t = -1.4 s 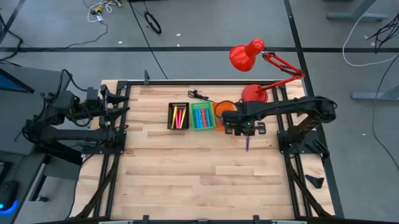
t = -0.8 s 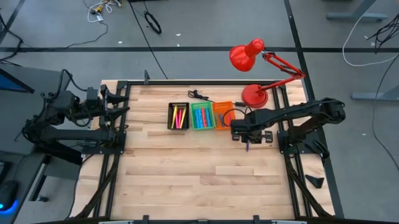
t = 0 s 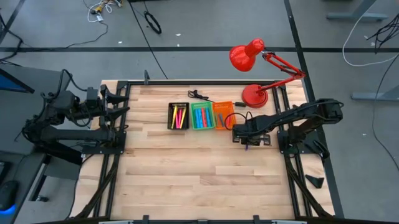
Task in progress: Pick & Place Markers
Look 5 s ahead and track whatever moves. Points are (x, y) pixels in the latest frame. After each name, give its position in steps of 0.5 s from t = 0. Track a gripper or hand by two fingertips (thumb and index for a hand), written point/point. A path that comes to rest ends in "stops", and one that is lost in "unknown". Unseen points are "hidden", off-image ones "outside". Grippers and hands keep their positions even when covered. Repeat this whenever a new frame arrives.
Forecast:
purple marker: (247, 143) (246, 142) (245, 140) (238, 134) (233, 129) (229, 120) (227, 114) (224, 114) (223, 116) stops
robot's right gripper: (245, 144)/(249, 144) (247, 144)/(248, 144) (245, 142)/(246, 142) (237, 134)/(238, 134) (232, 131)/(232, 131) (227, 120)/(228, 120) (226, 112)/(227, 112) (223, 112)/(224, 112) (222, 117)/(223, 117) (219, 117)/(226, 115) (212, 114)/(218, 112)

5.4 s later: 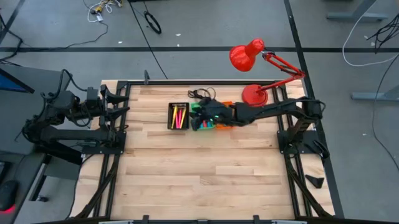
robot's left gripper: (131, 99)/(131, 108) (131, 99)/(131, 108) (131, 99)/(131, 108) (131, 99)/(131, 108) (131, 99)/(131, 108) (131, 99)/(131, 108) (131, 99)/(131, 108) (127, 101)/(128, 111) (132, 102)/(134, 111) (146, 107)/(148, 115) (152, 112)/(154, 120)
robot's right gripper: (188, 113)/(192, 109) (218, 98)/(221, 93) (237, 110)/(239, 105) (242, 116)/(244, 111) (248, 115)/(250, 110) (250, 113)/(252, 108) stops

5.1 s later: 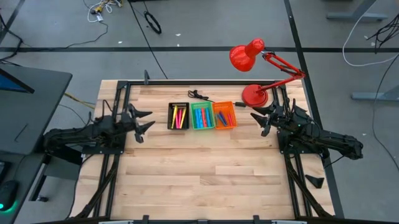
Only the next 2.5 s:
human hand: outside outside (0, 203)/(7, 195) (0, 192)/(9, 185) stops

